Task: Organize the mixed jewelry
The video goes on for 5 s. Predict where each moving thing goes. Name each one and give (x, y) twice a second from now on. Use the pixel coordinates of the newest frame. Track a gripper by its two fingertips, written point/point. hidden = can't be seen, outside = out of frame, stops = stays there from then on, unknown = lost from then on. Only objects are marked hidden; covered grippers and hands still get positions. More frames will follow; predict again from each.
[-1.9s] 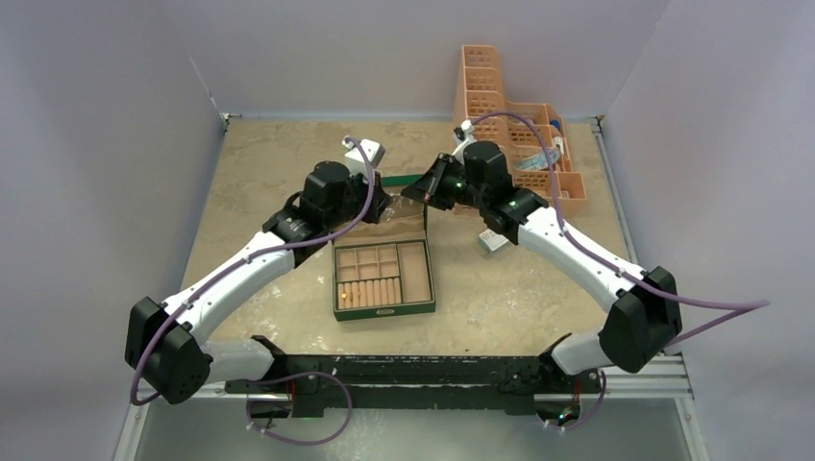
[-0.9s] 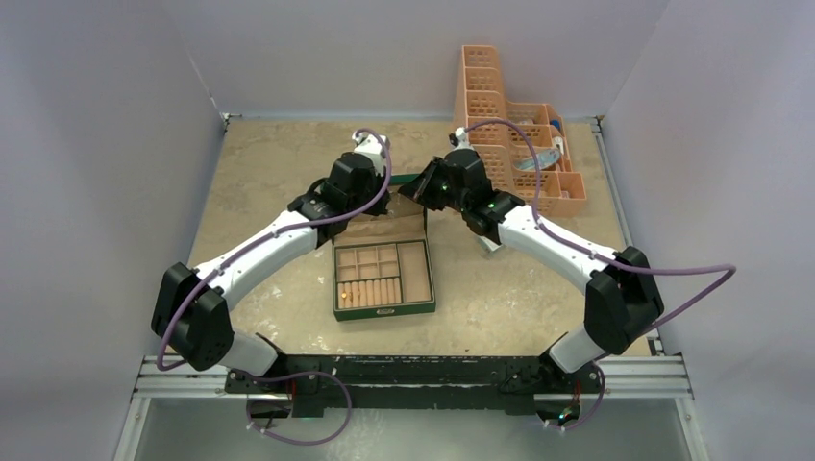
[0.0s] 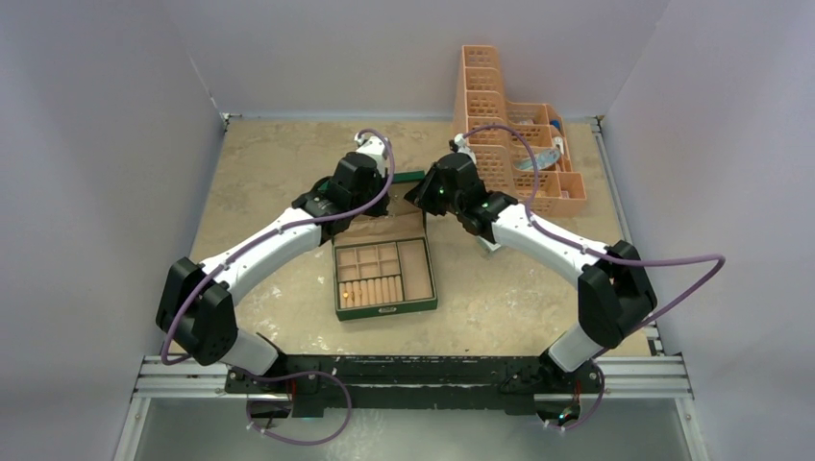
robot's left gripper: (384, 198)/(387, 199) (383, 196)/(387, 197) (380, 196)/(389, 197) (373, 208)/(388, 210) (372, 208)/(388, 211) (375, 212)/(392, 213) (387, 211)/(402, 212) (393, 208)/(401, 209) (393, 208)/(401, 208) (393, 209)/(401, 210) (378, 207)/(394, 208)
robot's right gripper: (408, 195)/(409, 196) (409, 194)/(412, 195) (411, 201)/(418, 205) (404, 211)/(412, 217) (405, 214)/(411, 221) (403, 216)/(407, 221) (405, 225)/(405, 225) (407, 232)/(407, 232) (405, 223)/(405, 223) (407, 217)/(407, 217) (423, 198)/(433, 205)

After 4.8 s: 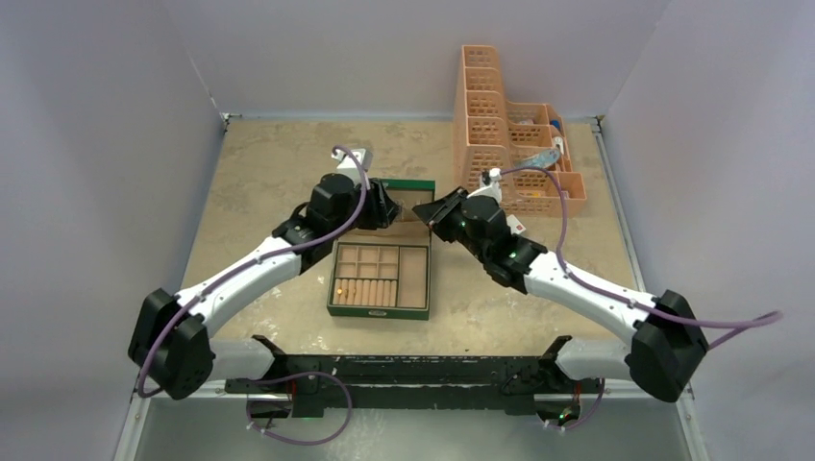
green jewelry box: (381, 250) (381, 250) (381, 250) (381, 250) (377, 258) (374, 267) stops
robot's left gripper: (387, 207)/(399, 208) (350, 184)/(373, 183) (325, 178)/(347, 173) (328, 197)/(347, 192) (312, 218)/(332, 213) (302, 233)/(325, 226) (311, 266)/(333, 256) (319, 288)/(328, 282) (324, 288)/(327, 286) (320, 262)/(327, 259) (264, 227)/(290, 221)
robot's right gripper: (416, 208)/(418, 210) (432, 183)/(451, 197) (422, 175)/(437, 184) (423, 186)/(433, 190) (425, 206)/(432, 209) (436, 287)/(444, 289) (424, 280)/(437, 282) (420, 281)/(428, 282) (418, 281)/(423, 281) (423, 255)/(433, 255) (479, 180)/(512, 186)

